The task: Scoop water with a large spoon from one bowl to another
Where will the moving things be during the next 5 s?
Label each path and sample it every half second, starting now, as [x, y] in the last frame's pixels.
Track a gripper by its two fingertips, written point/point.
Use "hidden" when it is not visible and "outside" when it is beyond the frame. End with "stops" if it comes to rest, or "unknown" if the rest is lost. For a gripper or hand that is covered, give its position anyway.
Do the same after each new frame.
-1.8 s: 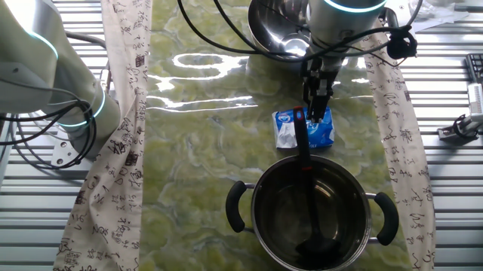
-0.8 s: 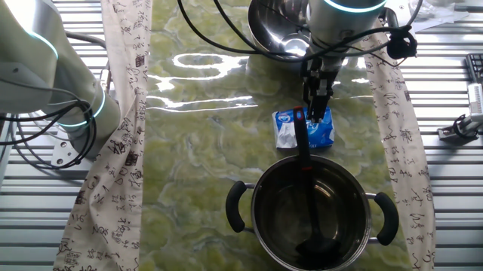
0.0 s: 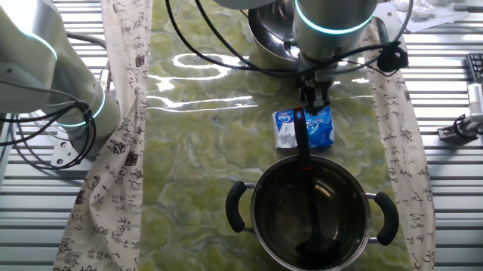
gripper: [305, 87]/[309, 110] [307, 96]/[308, 101] [314, 96]/[314, 96] [319, 94]/[319, 94] [323, 94]/[323, 94] [330, 90]/[330, 90] [328, 89]/[328, 89] [326, 90]/[326, 90] [326, 87]/[326, 87] [329, 85]/[329, 85] [326, 87]/[326, 87]

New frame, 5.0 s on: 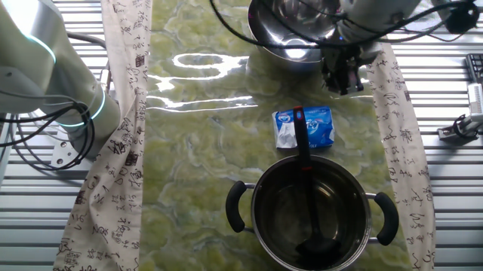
gripper: [326, 87]/[326, 87] [326, 93]/[326, 93] [322, 97]/[322, 97] [321, 95]/[321, 95] [315, 91]/[315, 91] [310, 89]/[310, 89] [308, 90]/[308, 90] [300, 95]/[300, 95] [298, 96]/[298, 96] stops

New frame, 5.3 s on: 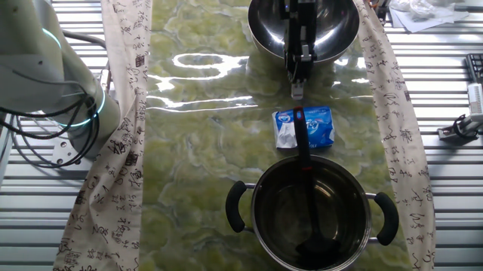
gripper: [297, 96]/[297, 96] [297, 96]/[299, 98] [296, 98]/[302, 102] [297, 102]/[303, 105] [298, 108]/[303, 111] [299, 109]/[303, 111] [300, 110]/[304, 111] [302, 109]/[308, 110] stops

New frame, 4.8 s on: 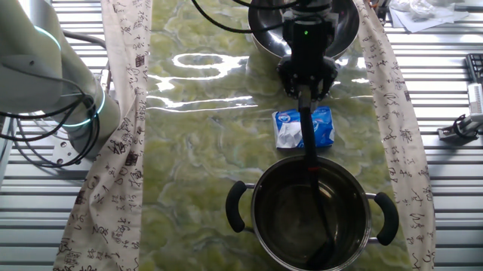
black ladle with red accents: [315, 184] [319, 182] [319, 182] [320, 181] [321, 177] [321, 175] [324, 174] [325, 172] [321, 181] [319, 187] [318, 188]
gripper: [302, 108]/[310, 109] [301, 107]/[310, 108] [302, 106]/[310, 106] [302, 105]/[310, 104] [298, 97]/[306, 96] [297, 98]/[304, 96] [296, 98]/[303, 95] [297, 96]/[303, 93] [298, 96]/[305, 91] [301, 93]/[319, 81] [297, 94]/[320, 84]

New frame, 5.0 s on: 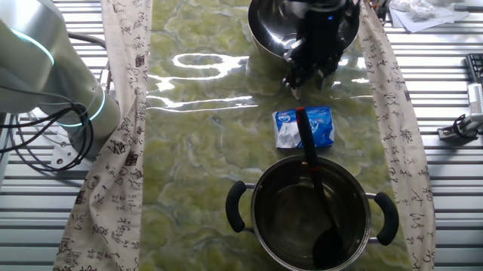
gripper: [297, 94]/[320, 84] [297, 96]/[316, 91] [299, 97]/[319, 95] [299, 95]/[319, 95] [296, 89]/[316, 89] [289, 84]/[319, 83] [289, 82]/[318, 83] [294, 87]/[314, 88] [297, 84]/[317, 87] [302, 87]/[319, 90] [308, 93]/[316, 95]

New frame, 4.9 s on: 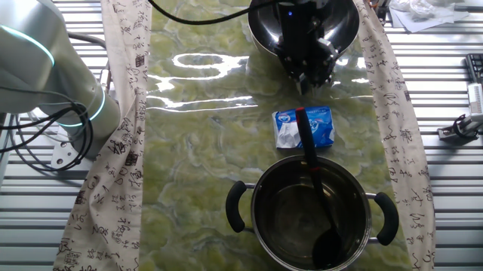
gripper: [307, 91]/[315, 94] [311, 98]/[318, 101] [311, 99]/[317, 103] [304, 97]/[310, 100] [298, 96]/[304, 99] [295, 94]/[305, 99] [294, 97]/[304, 102] [295, 102]/[305, 106] [297, 104]/[307, 109] [298, 108]/[308, 113] [299, 112]/[309, 115]

